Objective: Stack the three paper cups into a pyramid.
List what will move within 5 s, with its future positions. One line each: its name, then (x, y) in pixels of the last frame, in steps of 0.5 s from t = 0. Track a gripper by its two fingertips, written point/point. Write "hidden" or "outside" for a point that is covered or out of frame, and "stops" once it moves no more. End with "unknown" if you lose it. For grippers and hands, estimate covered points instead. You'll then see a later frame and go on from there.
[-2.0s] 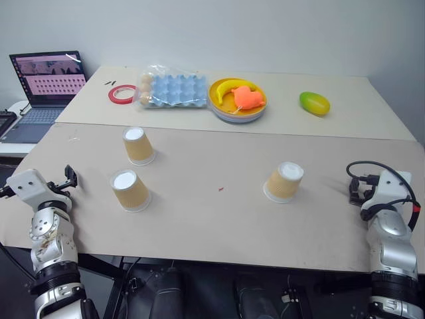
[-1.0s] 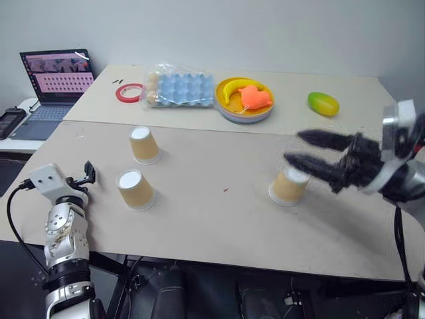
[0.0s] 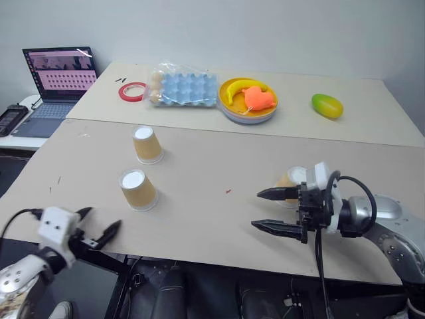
brown paper cup: (135, 190) (135, 190) (136, 190) (143, 190) (180, 165) (198, 173) (216, 180) (222, 183) stops
brown paper cup: (143, 145) (143, 145) (143, 145) (143, 145) (143, 145) (143, 145) (143, 145) (145, 144) (149, 140) (150, 138) (153, 140)
left gripper: (122, 221)/(92, 207) (145, 208)/(120, 190) (158, 193)/(132, 174) (162, 187)/(138, 172) (197, 166)/(174, 150) (199, 170)/(179, 150) (201, 174)/(183, 151) (172, 173)/(146, 166) (152, 152)/(121, 152) (161, 131)/(134, 128) (163, 132)/(140, 129)
right gripper: (251, 223)/(256, 195) (251, 224)/(257, 196) (251, 222)/(259, 195) (253, 219)/(262, 192) (252, 210)/(263, 185) (251, 209)/(263, 184) (251, 208)/(262, 184) (247, 207)/(259, 183) stops

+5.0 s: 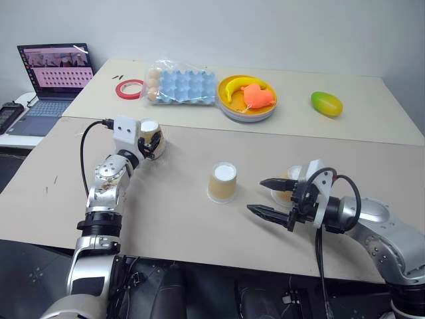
brown paper cup: (151, 140) (181, 154) (191, 175) (191, 181) stops
brown paper cup: (290, 185) (290, 185) (290, 185) (290, 185) (290, 185) (290, 185) (288, 182) (288, 177) (281, 125) (211, 150) (207, 154)
left gripper: (161, 131)/(137, 128) (191, 152)/(171, 139) (202, 176)/(186, 161) (210, 190)/(188, 168) (197, 198)/(179, 170) (175, 207)/(163, 179) (176, 211)/(164, 182) (177, 214)/(164, 184) (181, 213)/(170, 183) (185, 210)/(173, 179) (188, 209)/(175, 179)
right gripper: (246, 206)/(260, 182) (247, 207)/(260, 184) (250, 206)/(265, 184) (255, 205)/(270, 183) (273, 204)/(291, 185) (300, 199)/(321, 184) (289, 186)/(309, 171) (280, 172)/(299, 158) (274, 122)/(296, 100) (205, 156)/(211, 122) (200, 159)/(205, 129)

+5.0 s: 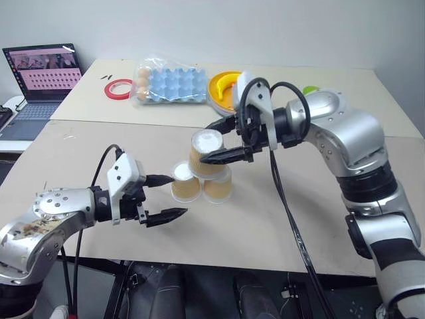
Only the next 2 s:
left gripper: (188, 209)/(175, 179) (190, 207)/(176, 176) (181, 211)/(167, 182) (134, 189)/(109, 180) (104, 168)/(69, 170)
right gripper: (200, 159)/(205, 129) (196, 166)/(201, 131) (241, 89)/(241, 63) (278, 126)/(293, 116) (292, 156)/(314, 155)

